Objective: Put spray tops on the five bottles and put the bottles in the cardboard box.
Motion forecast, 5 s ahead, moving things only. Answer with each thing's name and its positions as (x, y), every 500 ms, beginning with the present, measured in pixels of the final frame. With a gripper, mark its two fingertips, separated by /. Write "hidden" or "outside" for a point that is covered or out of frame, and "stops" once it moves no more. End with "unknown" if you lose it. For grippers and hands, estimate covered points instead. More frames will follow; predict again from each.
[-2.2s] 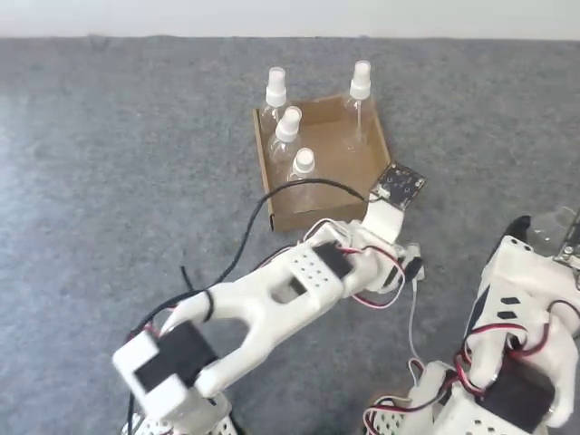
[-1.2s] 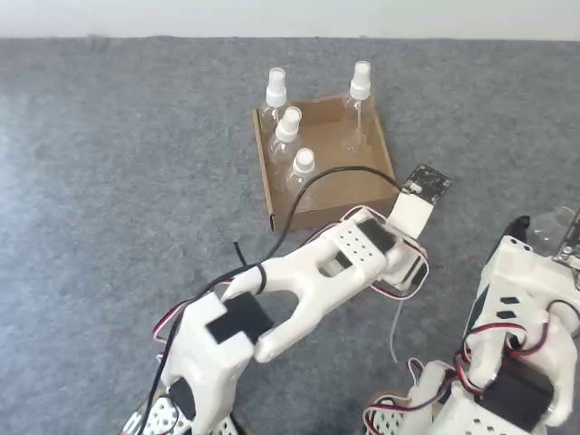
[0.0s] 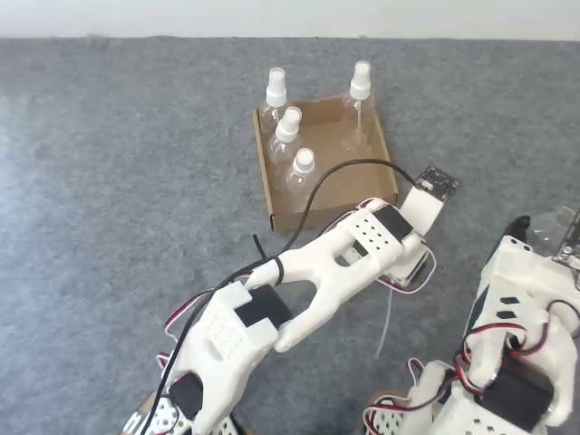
white spray top with tube: (395, 276) (388, 276) (387, 276) (385, 276) (381, 273) (378, 271) (368, 263) (345, 246) (318, 230) (299, 220) (300, 234)
clear plastic bottle: (544, 237) (544, 237) (543, 237) (543, 237) (543, 237) (543, 237) (543, 237) (539, 235) (503, 217) (433, 189) (376, 175)
left gripper: (384, 263)/(408, 278) (381, 267)/(402, 292) (381, 267)/(401, 290) (381, 265)/(397, 277) (378, 263)/(392, 274) (375, 261)/(387, 270) (365, 252)/(377, 260) (342, 233)/(356, 239) (314, 211)/(333, 218) (294, 196)/(319, 207) (295, 211)/(319, 228)
right gripper: (527, 217)/(569, 238) (528, 217)/(569, 238) (527, 217)/(569, 239) (525, 218)/(568, 239) (525, 218)/(568, 239) (525, 218)/(568, 239) (525, 217)/(568, 239) (520, 215)/(565, 234) (479, 199)/(530, 206) (401, 171)/(458, 162) (343, 163)/(397, 144)

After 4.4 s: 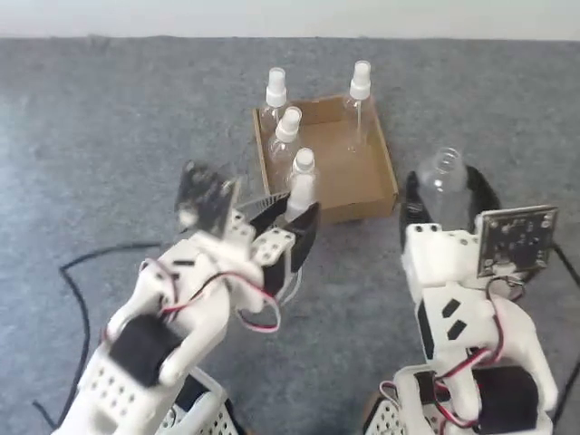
white spray top with tube: (298, 217) (300, 231) (302, 246) (302, 251) (300, 249) (299, 246) (298, 240) (254, 208) (194, 182) (160, 177) (149, 183)
clear plastic bottle: (444, 191) (387, 178) (331, 164) (307, 162) (306, 167) (316, 171) (371, 168) (370, 210) (329, 239) (299, 253) (286, 257)
left gripper: (294, 193)/(319, 203) (295, 208)/(319, 224) (296, 222)/(318, 245) (296, 226)/(317, 251) (295, 223)/(315, 247) (293, 219)/(314, 242) (293, 215)/(318, 231) (243, 192)/(272, 196) (177, 173)/(208, 168) (143, 168)/(174, 162) (131, 175)/(164, 169)
right gripper: (412, 172)/(470, 166) (355, 164)/(410, 148) (297, 156)/(349, 130) (276, 158)/(326, 127) (280, 167)/(330, 135) (293, 172)/(343, 141) (343, 159)/(396, 141) (343, 205)/(392, 187) (306, 241)/(348, 216) (278, 259)/(314, 230) (265, 266)/(300, 235)

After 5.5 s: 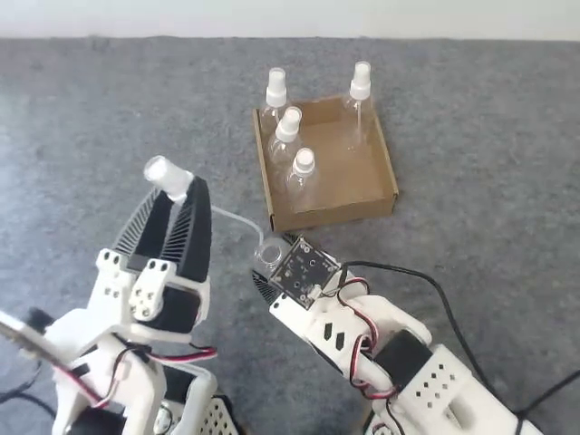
white spray top with tube: (184, 188) (195, 191) (206, 193) (220, 197) (245, 210) (263, 226) (272, 241) (282, 257) (284, 260) (292, 252) (305, 241)
clear plastic bottle: (279, 263) (279, 263) (279, 263) (279, 264) (285, 266) (289, 265) (290, 263) (291, 262) (291, 262) (299, 257) (312, 250)
left gripper: (165, 183)/(199, 177) (176, 183)/(210, 179) (187, 181)/(220, 179) (201, 184)/(234, 183) (227, 194)/(260, 197) (247, 204)/(281, 214) (258, 212)/(296, 229) (270, 220)/(311, 244) (270, 224)/(314, 249) (254, 217)/(300, 240) (235, 208)/(282, 227)
right gripper: (252, 270)/(284, 234) (252, 270)/(284, 234) (252, 270)/(283, 234) (252, 272)/(283, 235) (257, 274)/(288, 235) (262, 274)/(294, 234) (264, 272)/(296, 233) (266, 270)/(299, 231) (266, 269)/(300, 231) (273, 262)/(308, 226) (284, 252)/(320, 219)

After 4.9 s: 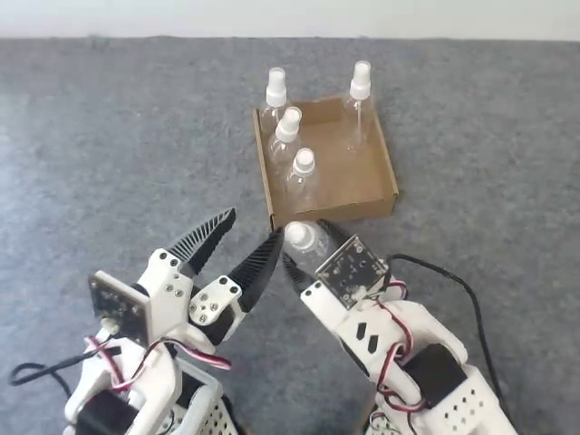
white spray top with tube: (304, 242) (309, 237) (321, 228) (339, 220) (363, 179) (364, 153) (361, 148) (368, 149) (362, 140) (361, 138) (361, 132)
clear plastic bottle: (311, 251) (316, 247) (327, 241) (343, 232) (366, 192) (367, 168) (362, 164) (367, 166) (362, 159) (361, 157) (360, 152)
left gripper: (235, 208)/(282, 227) (235, 208)/(282, 227) (180, 190)/(230, 190) (159, 178)/(208, 173) (150, 168)/(198, 160) stops
right gripper: (283, 253)/(319, 219) (288, 247)/(324, 216) (299, 237)/(338, 206) (314, 225)/(356, 197) (338, 182)/(384, 161) (342, 156)/(386, 140) (339, 151)/(382, 138) (347, 152)/(388, 143) (343, 149)/(382, 140) (342, 148)/(381, 139) (341, 143)/(380, 135)

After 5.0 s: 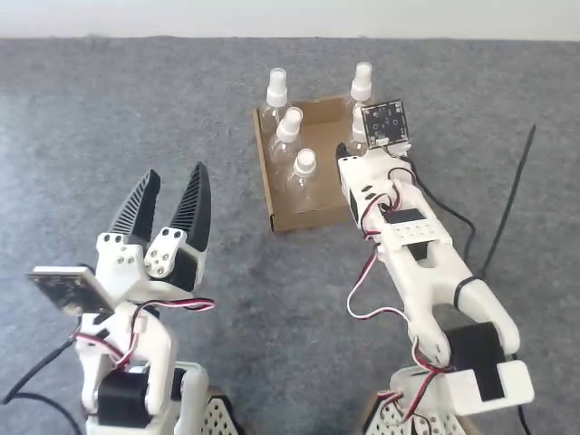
clear plastic bottle: (360, 152) (364, 162) stops
left gripper: (152, 169)/(200, 161) (152, 169)/(200, 161) (152, 169)/(200, 161) (152, 169)/(200, 161) (152, 169)/(200, 161) (152, 169)/(200, 161) (150, 168)/(189, 162) (143, 165)/(162, 163) (124, 164)/(130, 163) (129, 183)/(154, 175) (153, 214)/(160, 213)
right gripper: (341, 143)/(380, 135) (350, 163)/(385, 152) (350, 164)/(387, 153) (350, 166)/(388, 155) (351, 167)/(390, 157) (353, 169)/(392, 160) (358, 174)/(390, 168) (366, 185)/(385, 182) (375, 198)/(386, 197) (395, 201)/(406, 199) (408, 238)/(418, 238)

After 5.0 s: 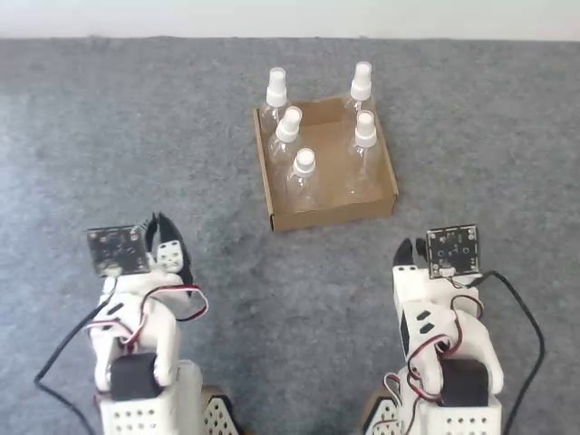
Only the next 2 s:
left gripper: (153, 214)/(160, 213) (167, 236)/(172, 235) (170, 266)/(179, 266) (174, 275)/(183, 275) (174, 275)/(183, 275)
right gripper: (408, 238)/(418, 238) (398, 276)/(408, 276) (396, 297)/(405, 296) stops

